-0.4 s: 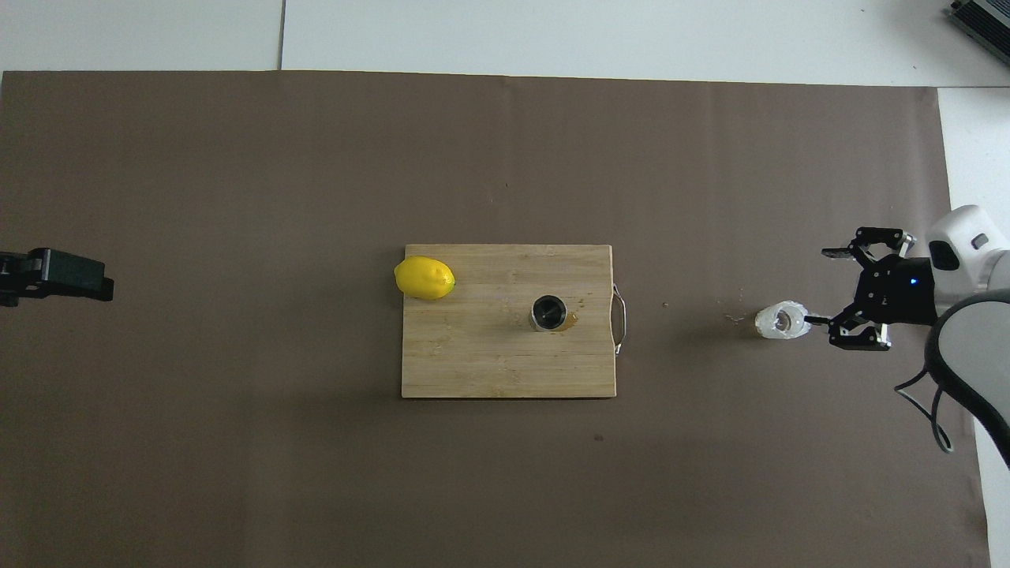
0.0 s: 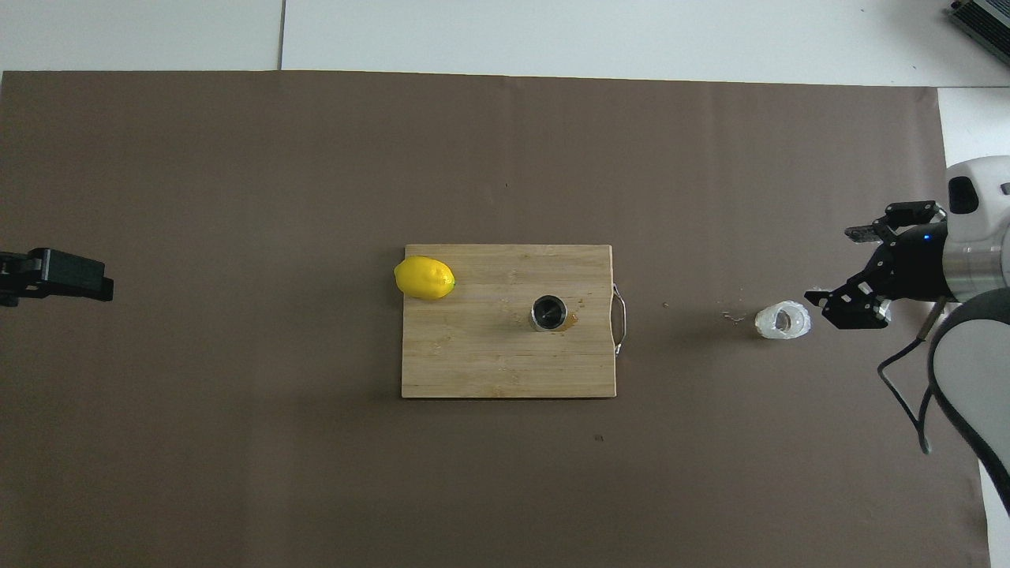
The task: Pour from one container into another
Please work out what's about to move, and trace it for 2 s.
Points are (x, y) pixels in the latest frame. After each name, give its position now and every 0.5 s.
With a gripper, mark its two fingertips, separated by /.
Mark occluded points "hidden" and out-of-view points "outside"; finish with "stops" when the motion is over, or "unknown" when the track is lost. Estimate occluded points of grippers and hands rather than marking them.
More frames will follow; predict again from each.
robot's right gripper: (835, 237)/(800, 294) (874, 225)/(802, 248) (918, 254)/(835, 249) (927, 272)/(843, 265) (932, 270)/(848, 262)

